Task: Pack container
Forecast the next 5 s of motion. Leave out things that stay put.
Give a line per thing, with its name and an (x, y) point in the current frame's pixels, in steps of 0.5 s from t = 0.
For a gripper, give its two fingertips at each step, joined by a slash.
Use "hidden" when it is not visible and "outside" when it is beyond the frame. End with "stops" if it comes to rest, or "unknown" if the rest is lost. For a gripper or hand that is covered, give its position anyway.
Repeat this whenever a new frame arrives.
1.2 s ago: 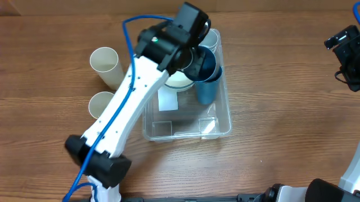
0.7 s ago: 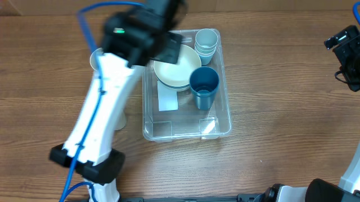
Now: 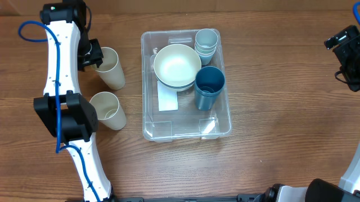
cream cup: (108, 68) (106, 43) (144, 71) (184, 103) (190, 106) stops
cream cup: (108, 111) (108, 111) (108, 111) (108, 111) (108, 111) (108, 110) (116, 105) (184, 94) (190, 102) stops
robot's left gripper: (87, 70)/(99, 66) (88, 48)/(88, 48) (150, 82)/(150, 82) (169, 101)/(174, 103) (124, 74)/(148, 76) (83, 113)/(103, 105) (88, 105)/(88, 105) (170, 88)/(170, 88) (159, 85)/(187, 93) (23, 83)/(63, 61) (25, 81)/(65, 59)
robot's right gripper: (330, 42)/(348, 72) (330, 42)/(348, 72) (330, 42)/(348, 72) (330, 42)/(348, 72) (330, 42)/(348, 72) (330, 42)/(348, 72) (330, 42)/(348, 72) (330, 42)/(348, 72) (330, 42)/(348, 72) (330, 42)/(348, 72) (309, 40)/(334, 67)

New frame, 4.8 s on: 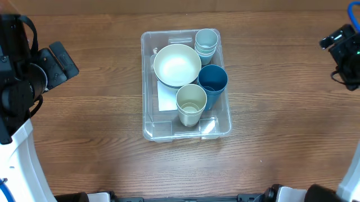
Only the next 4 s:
robot's left gripper: (25, 81)/(65, 59) (25, 81)/(65, 60) (26, 81)/(65, 59) (26, 81)/(65, 60) (35, 61)/(71, 40) (86, 118)/(114, 109) (95, 131)/(121, 124) stops
robot's right gripper: (326, 40)/(344, 70) (312, 85)/(345, 100) (256, 122)/(282, 125) stops

